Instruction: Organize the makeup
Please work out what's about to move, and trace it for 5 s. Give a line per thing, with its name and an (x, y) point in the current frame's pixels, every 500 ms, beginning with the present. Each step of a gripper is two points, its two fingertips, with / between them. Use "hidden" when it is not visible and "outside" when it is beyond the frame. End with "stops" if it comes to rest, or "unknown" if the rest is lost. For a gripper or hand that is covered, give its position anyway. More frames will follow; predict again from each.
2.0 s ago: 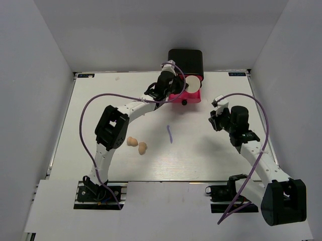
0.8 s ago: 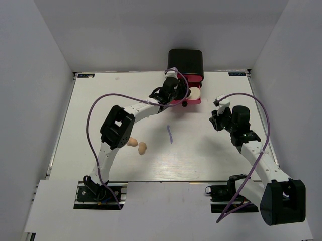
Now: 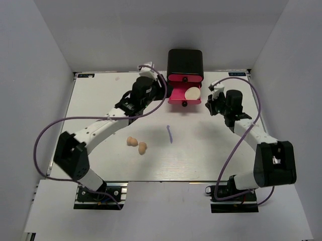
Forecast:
robot's left gripper: (163, 88)/(172, 87) (139, 113)/(151, 110) (136, 115)/(148, 112) (136, 116)/(148, 113) (135, 116)/(147, 113) (135, 116)/(147, 113) (135, 118)/(147, 114) (134, 121)/(146, 117) (133, 122)/(145, 118) (133, 122)/(145, 118) (132, 129)/(143, 124)
robot's right gripper: (206, 104)/(206, 104) (203, 92)/(203, 92) (203, 90)/(203, 90) (201, 91)/(201, 91) (199, 91)/(199, 91) (198, 91)/(198, 91) (198, 89)/(199, 89) (198, 91)/(198, 91) (198, 94)/(198, 94) (196, 97)/(196, 97) (193, 94)/(197, 91)

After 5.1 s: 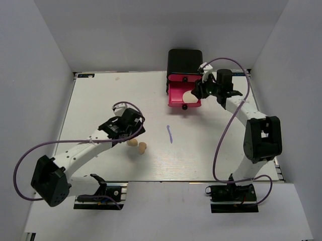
beige makeup sponge: (132, 142) (132, 142) (132, 142) (144, 113) (164, 97) hidden hidden hidden (178, 100) stops
beige makeup sponge: (142, 148) (142, 148) (142, 148) (142, 148) (142, 148) (142, 148) (142, 148) (142, 148) (142, 148) (139, 147) (134, 146)
robot's left gripper: (131, 134)/(142, 129) (124, 145)/(134, 137) (126, 142)/(131, 138) (138, 117)/(140, 116) (167, 84)/(169, 83) (173, 86)/(180, 83) (171, 87)/(180, 85) (133, 106)/(143, 103) (117, 128)/(126, 122) (114, 132)/(122, 124) (113, 133)/(122, 126)
robot's right gripper: (192, 92)/(196, 88) (189, 96)/(193, 93) (189, 99)/(193, 95) (190, 103)/(192, 100) (193, 107)/(193, 107) (195, 108)/(195, 108) (192, 112)/(192, 110) (167, 143)/(164, 133) (151, 152)/(146, 142) (140, 146)/(137, 136) (138, 144)/(138, 144)

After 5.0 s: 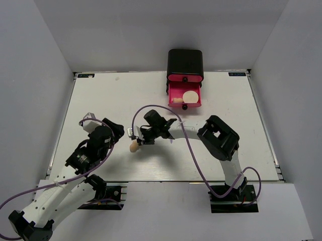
round cream powder puff: (190, 97) (190, 97) (190, 97) (190, 97) (190, 97) (190, 97) (190, 97) (190, 97) (190, 95) (189, 86) hidden
beige makeup sponge: (178, 100) (178, 100) (178, 100) (178, 100) (178, 100) (178, 100) (178, 100) (178, 100) (178, 98) (178, 90) hidden
beige makeup sponge: (134, 146) (137, 134) (167, 94) (175, 87) (178, 93) (179, 93) (179, 93) (179, 93) (179, 92) (179, 84) hidden
pink drawer with black knob: (185, 96) (185, 96) (185, 96) (185, 96) (185, 96) (185, 96) (185, 96) (185, 96) (184, 95) (184, 89) (184, 86)
robot's left gripper: (113, 133)/(122, 126) (113, 134)/(121, 126) (116, 132)/(124, 125) (119, 132)/(127, 125) (121, 133)/(130, 126) (124, 131)/(132, 125) (126, 132)/(134, 125) (126, 132)/(135, 126) stops
robot's right gripper: (138, 144)/(138, 144) (140, 136)/(140, 136) (172, 95)/(172, 95) (182, 85)/(182, 85) (181, 90)/(183, 89) (189, 108)/(189, 108) (187, 123)/(191, 123) (184, 110)/(188, 112) (184, 104)/(187, 105) (184, 95)/(187, 96) (184, 85)/(188, 87)

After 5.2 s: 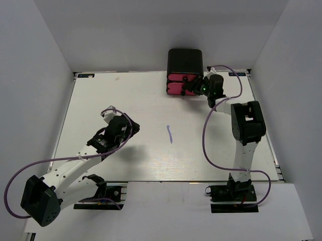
pink drawer with black knob: (183, 91) (183, 91) (183, 91) (183, 91) (183, 91) (183, 91) (183, 91) (183, 91) (183, 91) (182, 97) (181, 98)
robot's left gripper: (129, 131)/(138, 125) (130, 131)/(138, 125) (130, 130)/(139, 124) (131, 131)/(139, 125) (145, 126)/(153, 120) (176, 107)/(176, 107) (179, 100)/(183, 95) (180, 97)/(183, 92) (182, 94)/(184, 91) (180, 104)/(181, 100) (179, 107)/(182, 100)
robot's right gripper: (185, 85)/(189, 86) (189, 88)/(189, 88) (190, 88)/(190, 88) (189, 87)/(189, 87) (190, 96)/(199, 89) (208, 96)/(208, 96) (211, 98)/(211, 98) (214, 97)/(214, 97) (213, 98)/(213, 98) (210, 99)/(210, 99) (203, 106)/(206, 103)

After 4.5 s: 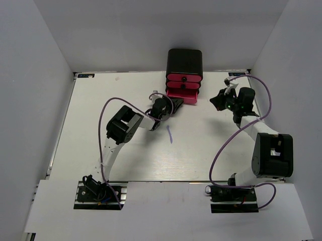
robot's left gripper: (180, 103)/(182, 99) (179, 107)/(182, 100) (174, 114)/(179, 107) (141, 119)/(149, 112) (122, 138)/(129, 130) stops
robot's right gripper: (211, 99)/(211, 99) (203, 105)/(207, 102) (192, 117)/(194, 112) (173, 134)/(175, 131) (167, 138)/(171, 136) (170, 137)/(174, 136) (167, 135)/(171, 134) (166, 138)/(169, 134) (170, 142)/(169, 133) (169, 134)/(167, 127) (171, 136)/(169, 131)

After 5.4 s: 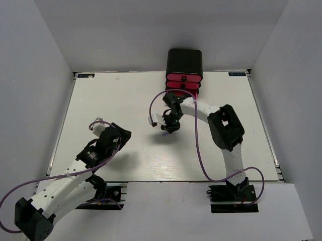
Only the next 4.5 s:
thin lavender makeup spatula: (171, 132) (173, 123) (181, 97) (183, 95) (182, 99) (182, 99) (182, 99) (182, 99) (182, 99) hidden
robot's left gripper: (122, 140)/(130, 132) (122, 140)/(130, 132) (124, 139)/(131, 132) (127, 137)/(134, 130) (150, 126)/(156, 123) (176, 110)/(177, 109) (180, 106)/(180, 106) (177, 115)/(178, 114) (161, 118)/(169, 114) (143, 129)/(152, 125)
robot's right gripper: (170, 133)/(169, 131) (170, 132)/(170, 132) (179, 98)/(179, 98) (182, 95)/(182, 95) (182, 96)/(182, 94) (195, 94)/(197, 92) (199, 99)/(201, 98) (195, 109)/(197, 107) (191, 119)/(192, 118) (187, 109)/(188, 109)

